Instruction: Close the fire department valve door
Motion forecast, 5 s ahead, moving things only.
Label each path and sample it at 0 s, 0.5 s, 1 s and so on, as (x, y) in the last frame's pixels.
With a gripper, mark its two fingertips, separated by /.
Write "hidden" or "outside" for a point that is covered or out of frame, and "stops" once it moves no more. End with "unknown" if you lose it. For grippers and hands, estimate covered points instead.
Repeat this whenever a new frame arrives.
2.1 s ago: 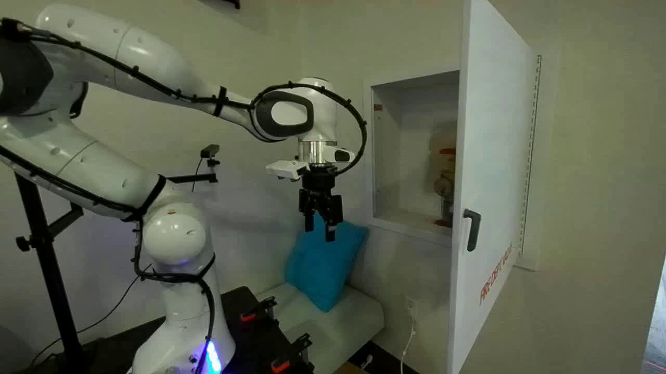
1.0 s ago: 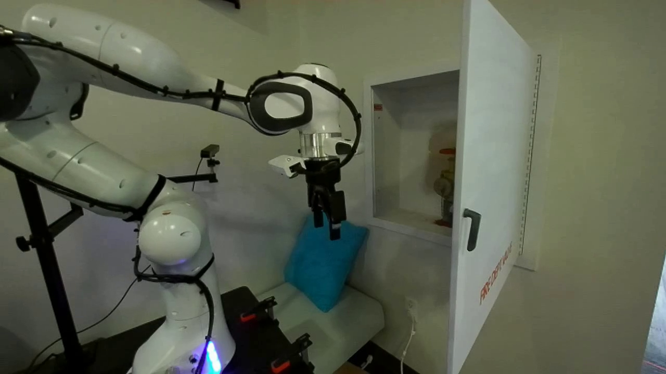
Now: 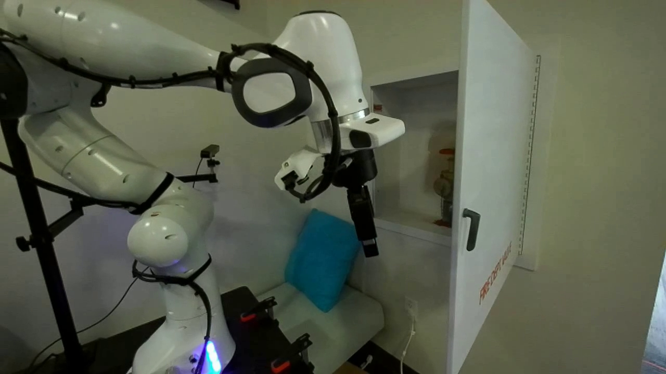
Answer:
white fire department valve door: (495, 172) (495, 172) (495, 172) (495, 172) (494, 172) (494, 172) (494, 172) (493, 172) (492, 172) (480, 173) (464, 173)
gripper: (373, 253)/(367, 227) (376, 252)/(372, 224) (410, 247)/(412, 206) (465, 213)/(467, 162) (484, 177)/(488, 136) (479, 149)/(480, 141) (482, 164)/(482, 163) (520, 185)/(520, 185) (490, 181)/(490, 181) (445, 179)/(445, 178) (407, 182)/(407, 181)

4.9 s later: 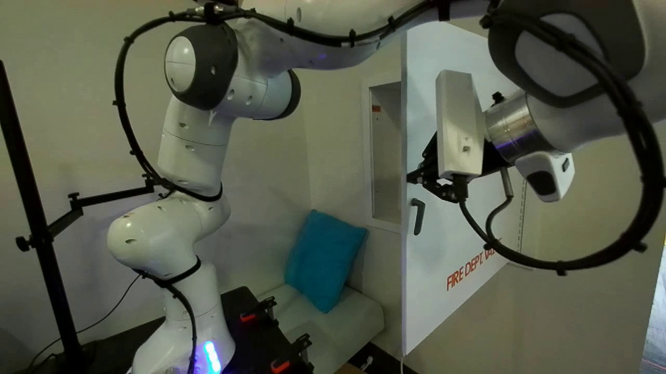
white fire department valve door: (466, 173) (452, 172) (441, 169) (436, 168) (432, 166) (429, 162) (431, 159) (433, 158) (435, 158) (439, 156) (444, 156)
gripper: (411, 181)/(411, 180) (389, 189)/(389, 188) (373, 198)/(372, 197) (366, 197)/(366, 197) (365, 180)/(365, 180) (358, 169)/(358, 169) (364, 168)/(364, 168) (371, 162)/(371, 162) (372, 162)/(372, 162) (383, 159)/(382, 159) (388, 150)/(388, 150)

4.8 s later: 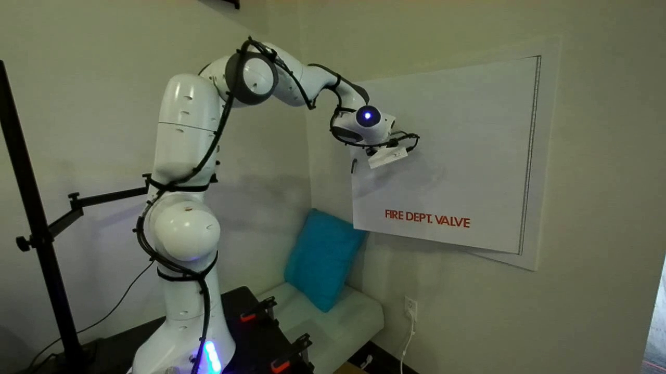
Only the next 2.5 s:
gripper: (385, 154)/(385, 154) (393, 147)/(392, 148) (400, 149)/(400, 149) (403, 151)/(403, 151) (399, 147)/(398, 147) (396, 149)/(396, 149)

